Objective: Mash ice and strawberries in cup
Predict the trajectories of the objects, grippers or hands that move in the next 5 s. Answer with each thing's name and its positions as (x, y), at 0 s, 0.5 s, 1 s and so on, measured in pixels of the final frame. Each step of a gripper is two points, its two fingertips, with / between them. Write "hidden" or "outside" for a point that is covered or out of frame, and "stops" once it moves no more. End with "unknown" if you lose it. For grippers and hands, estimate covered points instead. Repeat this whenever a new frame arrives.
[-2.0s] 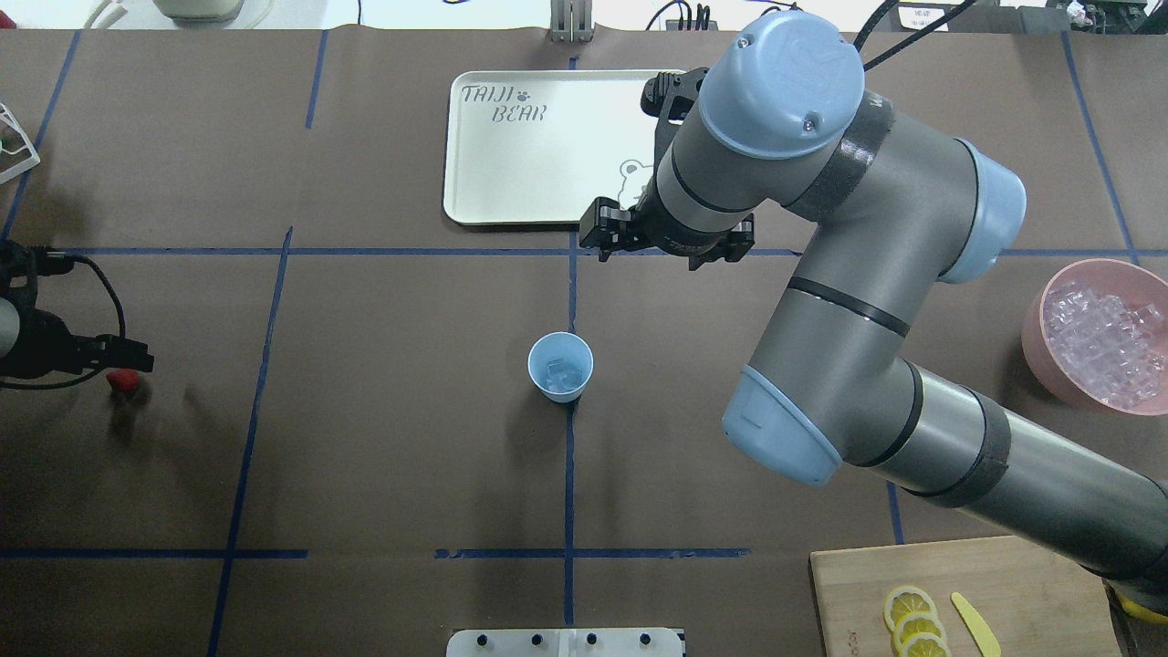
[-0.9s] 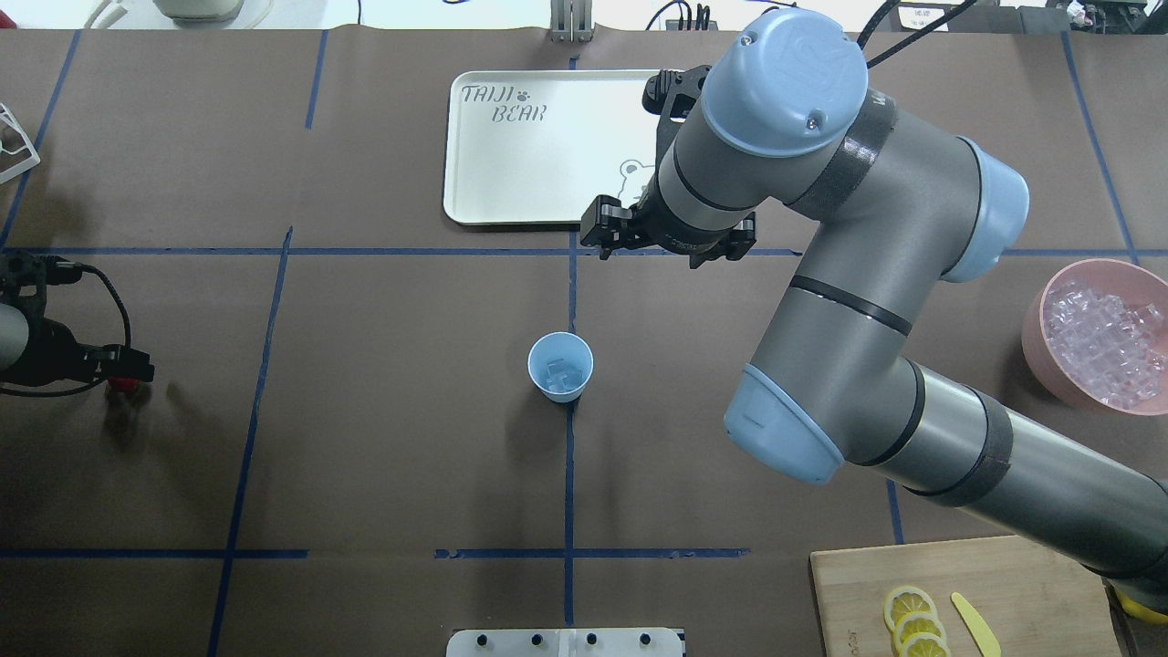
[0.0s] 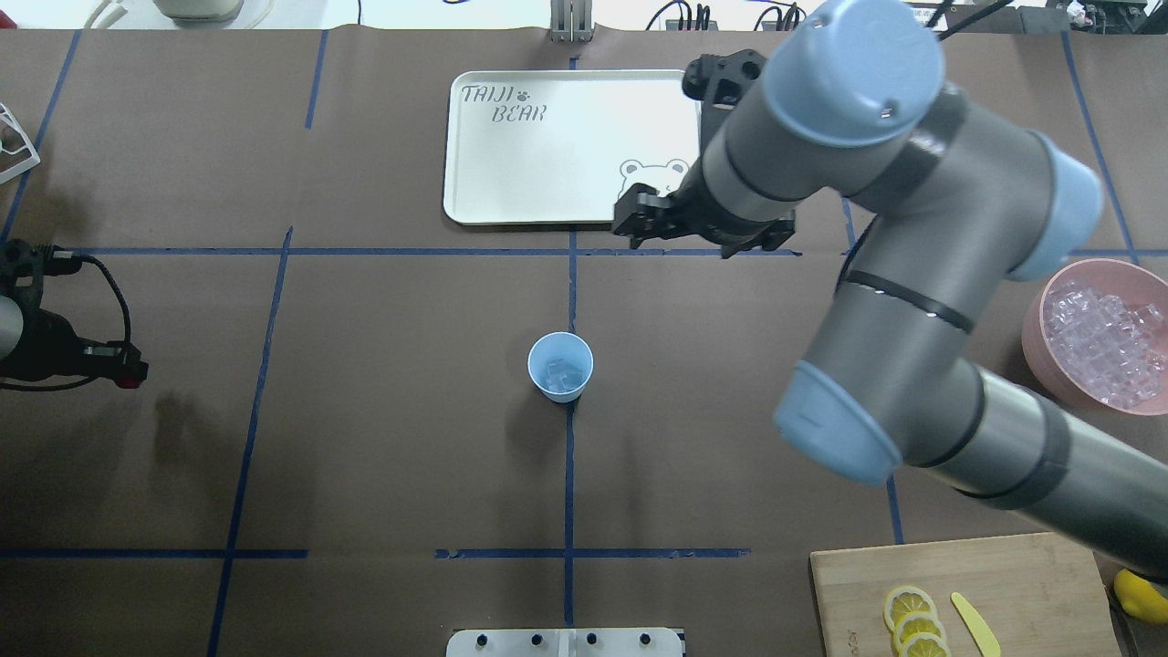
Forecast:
red strawberry: (128, 378) (182, 338) (337, 346) (508, 363) (553, 357) (559, 353) (558, 351) (563, 367) stops
robot's left gripper: (116, 373)/(139, 372) (156, 341)/(183, 339) (348, 347)/(376, 341) (506, 368)/(533, 360) (544, 356)/(570, 349) (543, 356)/(568, 349) (542, 354)/(567, 346) (529, 355)/(583, 340) (509, 352)/(582, 335) (402, 320)/(477, 310) (212, 289)/(293, 291)
robot's right gripper: (634, 242)/(717, 250) (797, 215)/(880, 211) (1033, 199)/(1109, 179) (1166, 229)/outside outside outside outside outside outside outside outside

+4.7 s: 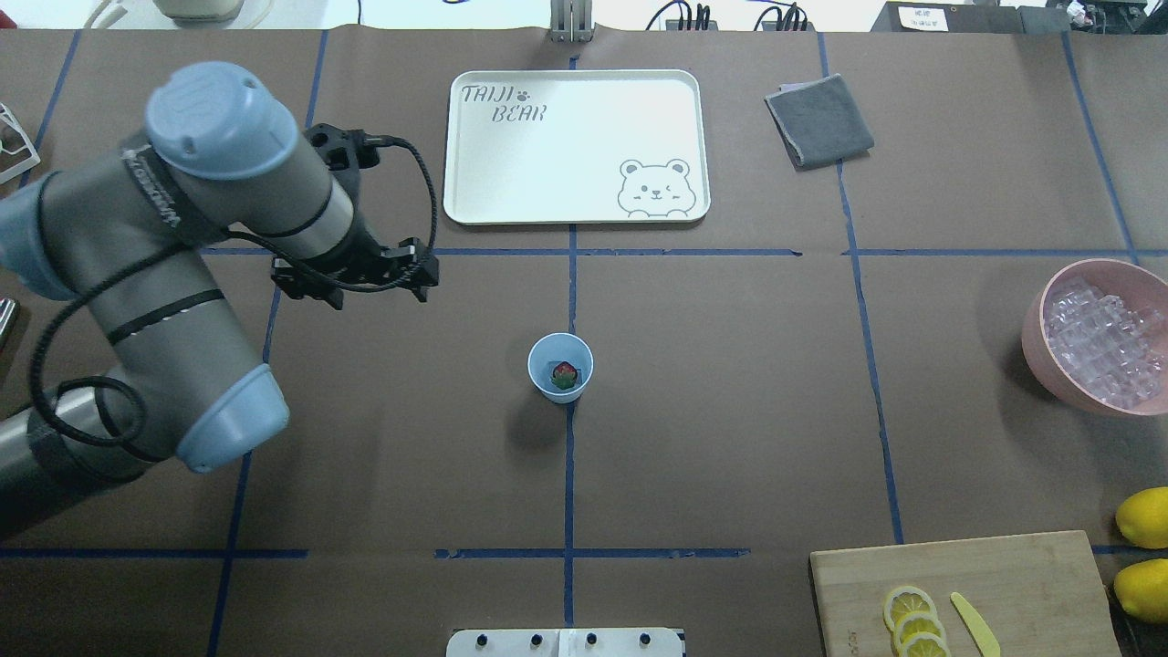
robot's left gripper: (345, 305)/(422, 298) (129, 285)/(212, 292) outside/(31, 307) outside outside outside/(8, 325) outside/(12, 322) outside/(17, 330) outside/(16, 334) outside/(9, 334) outside/(10, 333)

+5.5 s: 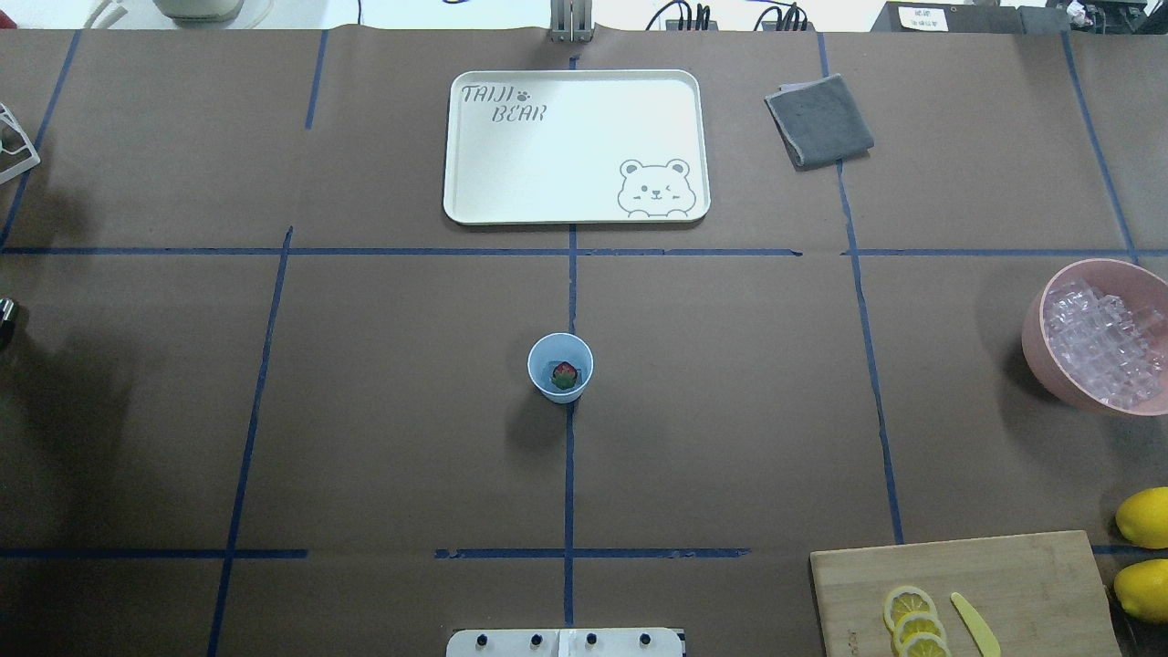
steel muddler with black tip: (0, 328) (2, 312) (13, 242) (46, 172) (186, 155) (320, 181) (423, 263) (495, 280) (528, 281) (552, 283) (554, 291)
robot's left gripper: outside/(7, 333) outside/(16, 303) outside/(15, 195) (35, 95)/(57, 103) (170, 86)/(193, 92) (299, 118)/(322, 121) (392, 207)/(418, 213) (470, 233)/(496, 241) (535, 228)/(560, 240) (540, 236)/(563, 250) (538, 250)/(560, 263)

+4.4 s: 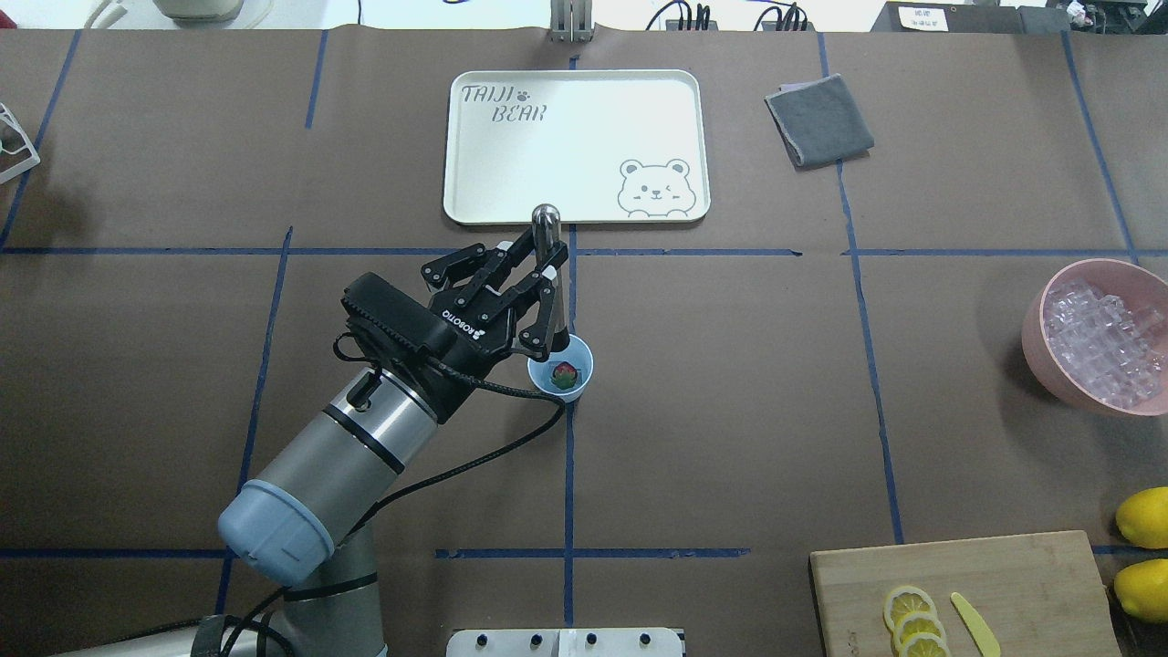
red strawberry: (566, 376) (566, 376) (566, 376) (566, 376) (566, 377) (566, 378) hidden (563, 395) stops
light blue cup: (560, 367) (560, 367) (560, 367) (560, 367) (560, 368) (553, 377) (549, 389) (566, 391) stops
steel muddler with black tip: (551, 281) (553, 290) (555, 298) (559, 310) (560, 318) (554, 325) (547, 330) (554, 321) (562, 286) (519, 208) (417, 138)
robot's left gripper: (540, 234)/(564, 247) (536, 248)/(558, 262) (545, 254)/(566, 267) (547, 262)/(568, 275) (550, 274)/(571, 287) (546, 278)/(567, 291) (545, 281)/(566, 294) (553, 268)/(574, 281) (558, 234)/(581, 248) (531, 132)/(556, 144) (410, 62)/(430, 68)

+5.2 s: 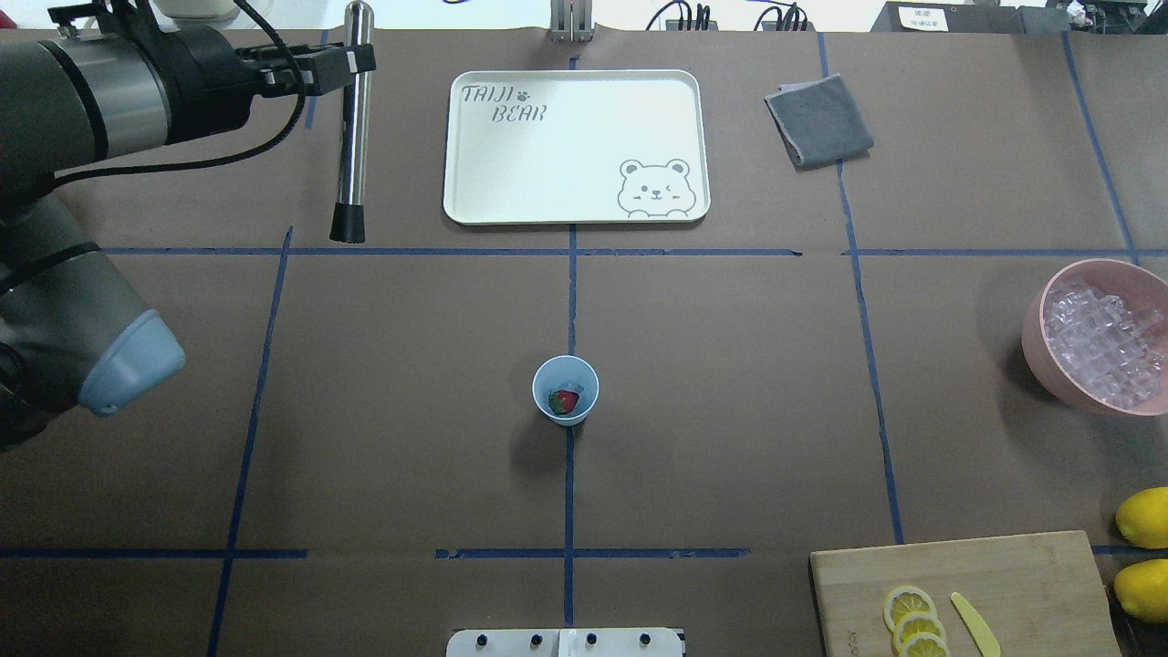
steel muddler with black tip: (354, 122) (209, 183) (99, 261) (41, 298) (2, 318) hidden hidden (4, 349) stops
robot's left gripper: (351, 58)/(371, 60) (218, 123)/(237, 119) (98, 209)/(118, 202) (26, 269)/(48, 267) outside/(17, 283) outside outside outside/(8, 307) outside/(30, 310) outside/(32, 305) outside

